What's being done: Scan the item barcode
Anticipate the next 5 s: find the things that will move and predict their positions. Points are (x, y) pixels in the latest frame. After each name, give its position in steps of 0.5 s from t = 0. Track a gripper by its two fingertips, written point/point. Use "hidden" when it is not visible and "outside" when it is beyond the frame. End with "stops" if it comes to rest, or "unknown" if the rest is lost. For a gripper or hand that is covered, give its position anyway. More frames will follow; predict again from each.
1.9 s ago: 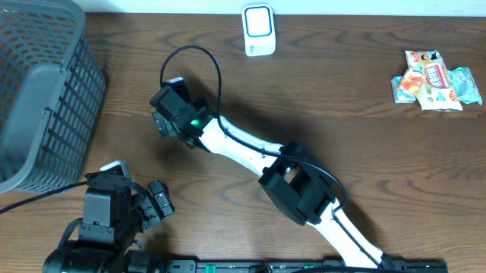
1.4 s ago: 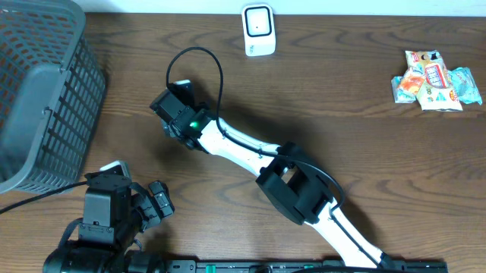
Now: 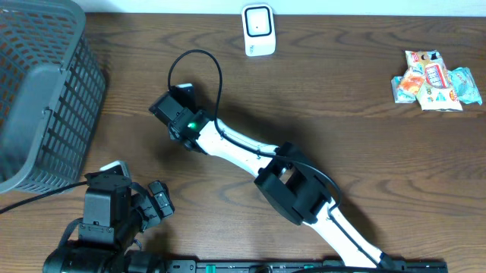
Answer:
small dark green box with white circular logo: hidden (200, 115) (225, 126) (233, 130) stops
robot's right gripper: (177, 119)/(196, 116) (185, 122)/(204, 118) (219, 120)/(234, 110) (219, 135)/(239, 112) (216, 107)/(250, 99) (216, 99)/(251, 104) (224, 100)/(254, 114) (226, 101)/(255, 117) (220, 109)/(249, 128) (222, 120)/(247, 141) (221, 120)/(245, 140)

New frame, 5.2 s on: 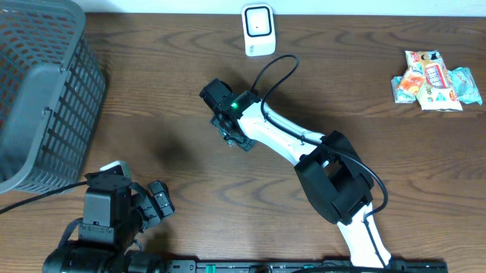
small dark green box with white circular logo: (232, 130) (229, 127) (226, 127) (226, 127) (226, 126) (230, 129) (241, 133) (252, 137) stops
robot's right gripper: (225, 122)/(246, 140) (224, 114)/(244, 122) (219, 123)/(238, 119) (213, 108)/(246, 109) (212, 119)/(243, 128) (221, 124)/(243, 129) (230, 135)/(250, 133) (244, 143)/(264, 136) (248, 143)/(270, 134) (239, 137)/(264, 128) (221, 130)/(251, 127)

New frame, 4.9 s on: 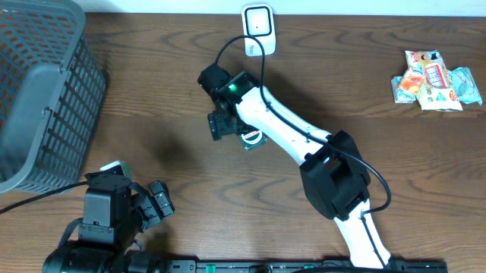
small dark green box with white circular logo: (252, 137) (252, 137) (252, 137) (252, 137) (256, 133) (260, 130) (264, 126) stops
robot's right gripper: (220, 133)/(249, 127) (230, 125)/(258, 139) (238, 120)/(262, 143) (242, 131)/(260, 148) (246, 132)/(261, 139) (243, 130)/(260, 125) (259, 132)/(282, 106) (250, 128)/(273, 103) (247, 103)/(283, 101) (246, 102)/(278, 117) (245, 110)/(275, 129)

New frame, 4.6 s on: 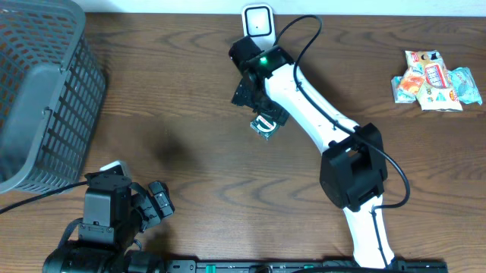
robot's right gripper: (245, 104)/(276, 119) (248, 112)/(276, 132) (256, 112)/(282, 130) (255, 115)/(281, 132) (254, 119)/(279, 136) (256, 121)/(276, 134) (256, 120)/(278, 134) (256, 120)/(277, 133) stops

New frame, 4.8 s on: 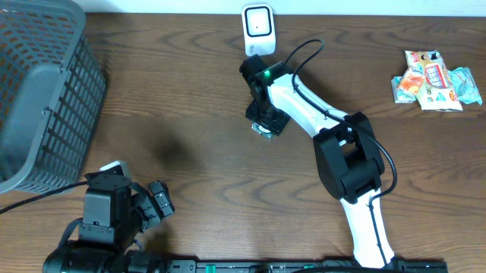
small dark green box with white circular logo: (266, 127) (266, 126) (256, 120) (279, 97) (303, 94) (305, 93) (300, 92) (289, 88) (281, 91) (267, 95) (262, 96)
robot's right gripper: (258, 122)/(274, 132) (257, 121)/(273, 131) (244, 116)/(257, 127) (273, 84)/(278, 100) (303, 80)/(303, 98) (305, 83)/(305, 100) (296, 77)/(297, 93) (285, 75)/(286, 92) (281, 76)/(282, 94) (256, 85)/(258, 103) (257, 83)/(259, 102)

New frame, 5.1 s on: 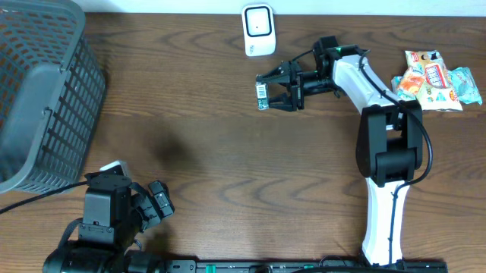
small dark green box with white circular logo: (262, 96) (267, 93) (270, 99) (279, 89) (261, 76) hidden hidden hidden (257, 75) (248, 29) hidden
robot's right gripper: (258, 82)/(260, 101) (263, 79)/(265, 98) (264, 88)/(272, 102) (268, 81)/(286, 88) (241, 47)/(270, 45) (263, 48)/(297, 46) (245, 82)/(270, 65) (250, 82)/(269, 68) (252, 80)/(265, 72) (245, 33)/(260, 25) outside

